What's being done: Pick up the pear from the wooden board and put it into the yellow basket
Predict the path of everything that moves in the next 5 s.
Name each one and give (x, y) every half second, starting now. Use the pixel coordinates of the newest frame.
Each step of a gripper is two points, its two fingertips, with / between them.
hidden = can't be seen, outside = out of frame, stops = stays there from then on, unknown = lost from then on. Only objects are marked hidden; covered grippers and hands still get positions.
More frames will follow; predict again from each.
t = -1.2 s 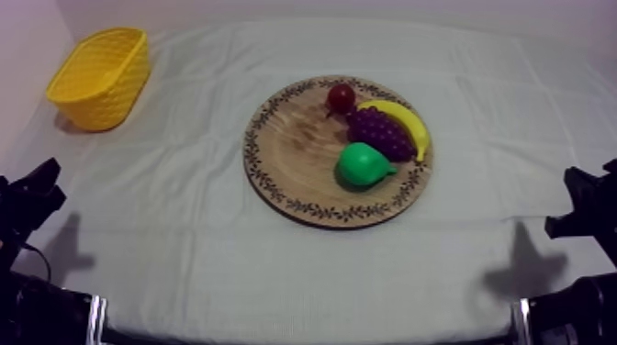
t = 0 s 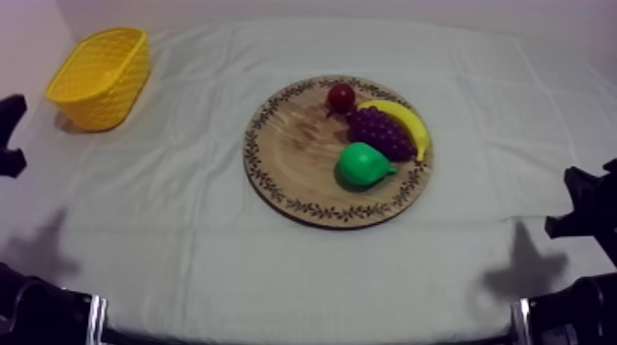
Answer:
robot's left gripper: (17, 108)/(17, 108) (7, 4)/(7, 4) outside outside (307, 36)/(308, 37) (313, 52)/(342, 103) (321, 83)/(351, 147) (332, 130)/(358, 189) (343, 156)/(369, 212) (354, 156)/(380, 210) (355, 158)/(377, 198)

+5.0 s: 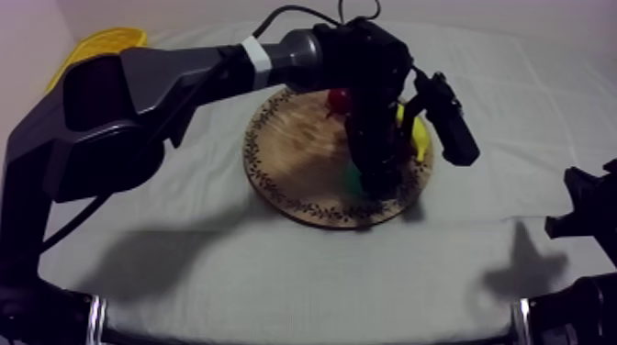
green pear: (371, 172) (371, 153) (331, 71) hidden hidden (91, 24) (88, 50) (102, 58) (117, 66) (123, 71) (124, 72)
robot's left gripper: (355, 158)/(377, 198) (351, 149)/(376, 186) (324, 60)/(361, 94) outside outside (79, 18)/(111, 20) (71, 38)/(106, 39) (35, 21)/(80, 20) outside/(28, 17) (1, 103)/(2, 103) (38, 173)/(38, 173)

